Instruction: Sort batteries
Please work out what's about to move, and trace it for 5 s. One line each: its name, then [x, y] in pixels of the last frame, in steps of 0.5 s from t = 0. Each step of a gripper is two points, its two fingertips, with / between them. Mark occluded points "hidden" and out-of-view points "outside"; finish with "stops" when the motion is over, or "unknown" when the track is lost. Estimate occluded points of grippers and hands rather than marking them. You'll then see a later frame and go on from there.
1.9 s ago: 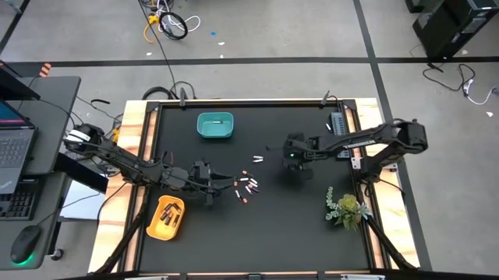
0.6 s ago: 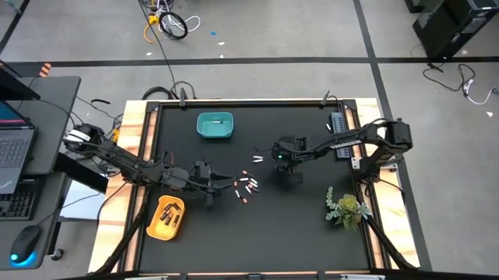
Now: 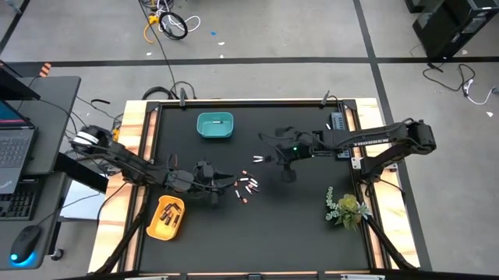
black and copper battery: [265, 159] [251, 161] [242, 155] [237, 149] [231, 144] [227, 140] [228, 140] [227, 141] [231, 143] [234, 146] [237, 152]
left gripper: [235, 176]/[235, 184] [244, 170]/[245, 180] [241, 155]/[242, 158] [235, 149]/[237, 152] [230, 144]/[232, 146] [225, 139]/[228, 142] [226, 139]/[228, 142] [225, 140]/[228, 142] [229, 142]/[231, 144] [232, 145]/[235, 147] [231, 163]/[233, 165]
right gripper: [265, 158]/[266, 161] [254, 159]/[255, 163] [258, 157]/[258, 166] [259, 167]/[259, 174] [260, 177]/[261, 181] [263, 184]/[264, 187] [271, 184]/[272, 186] [274, 185]/[276, 188] stops

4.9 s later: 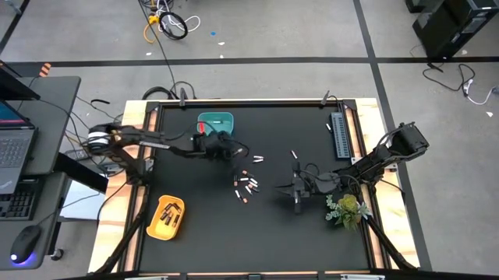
black and copper battery: [237, 152] hidden hidden hidden hidden [171, 222] stops
left gripper: [235, 152]/[238, 154] [215, 206]/[214, 209] [176, 224]/[174, 226] [200, 214]/[198, 217] [225, 205]/[223, 209] [245, 193]/[243, 199] [241, 180]/[239, 188] [240, 180]/[235, 185] [238, 180]/[233, 183] [238, 180]/[234, 182] [234, 170]/[231, 172]

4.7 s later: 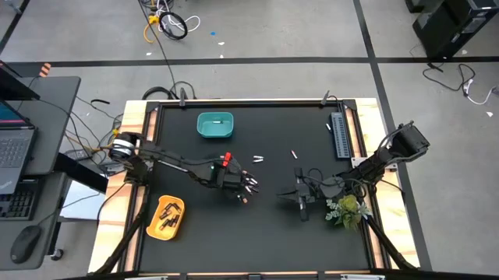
left gripper: [236, 177]/[232, 179] [233, 165]/[230, 167] [230, 153]/[227, 154] [228, 144]/[225, 145] [231, 144]/[228, 145] [231, 136]/[228, 137] [230, 135]/[227, 136] [228, 137]/[225, 138] [228, 140]/[225, 141] [228, 144]/[225, 145] [228, 148]/[225, 149]

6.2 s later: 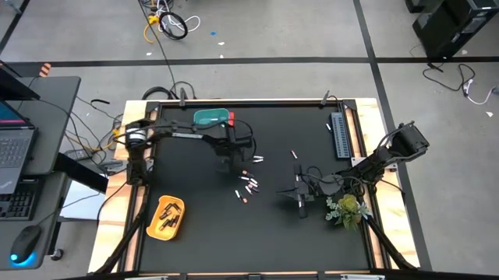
left gripper: [228, 159]/[225, 159] [203, 179]/[199, 181] [177, 207]/[174, 209] [172, 211]/[167, 214] [185, 189]/[182, 197] [204, 162]/[208, 179] [215, 163]/[221, 185] [217, 164]/[221, 187] [216, 162]/[221, 174] stops
right gripper: [275, 191]/[278, 194] [275, 191]/[278, 194] [275, 191]/[278, 194] [276, 191]/[278, 194] [272, 178]/[272, 184] [266, 151]/[265, 160] [267, 128]/[270, 136] [267, 167]/[266, 172] [255, 183]/[253, 188] stops

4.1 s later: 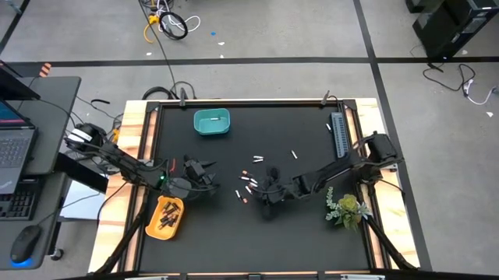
black and copper battery: [253, 188] [253, 188] [253, 188] [251, 187] [251, 186] [252, 184] [252, 180] [252, 174] [252, 170] [250, 166] [237, 170]
left gripper: [216, 162]/[221, 171] [217, 162]/[221, 171] [218, 163]/[221, 170] [219, 163]/[221, 170] [220, 164]/[223, 172] [223, 165]/[226, 174] [226, 162]/[230, 169] [233, 161]/[238, 167] [244, 163]/[249, 168] [252, 164]/[257, 170] [241, 168]/[243, 172]
right gripper: [252, 184]/[250, 190] [252, 185]/[250, 190] [253, 185]/[250, 191] [252, 185]/[250, 189] [252, 185]/[251, 189] [254, 183]/[252, 187] [254, 179]/[253, 182] [255, 174]/[253, 177] [255, 169]/[254, 172] [257, 164]/[255, 169] [262, 163]/[257, 175]

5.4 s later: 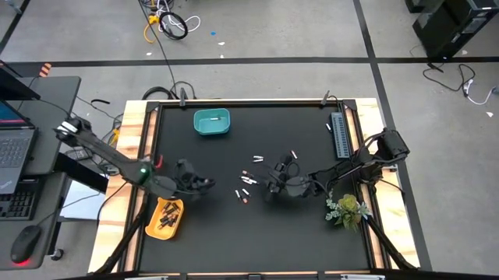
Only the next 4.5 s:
black and copper battery: [209, 180] hidden hidden hidden hidden hidden hidden [171, 213] stops
white battery: [253, 181] [253, 181] [253, 181] [253, 181] [253, 181] [253, 181] [253, 180] [256, 178] [260, 174] [250, 163]
left gripper: [214, 180]/[214, 184] [172, 213]/[170, 216] [173, 212]/[169, 216] [174, 209]/[168, 215] [205, 175]/[205, 184] [217, 180]/[216, 193] [218, 180]/[217, 192] [226, 179]/[224, 190] [243, 181]/[243, 195] [244, 178]/[245, 195]
right gripper: [263, 163]/[257, 176] [280, 163]/[274, 173] [278, 162]/[276, 175] [274, 163]/[275, 177] [261, 176]/[259, 184] [255, 174]/[253, 184] [255, 177]/[253, 182] [258, 177]/[256, 180] [262, 173]/[260, 177] [254, 163]/[252, 166]

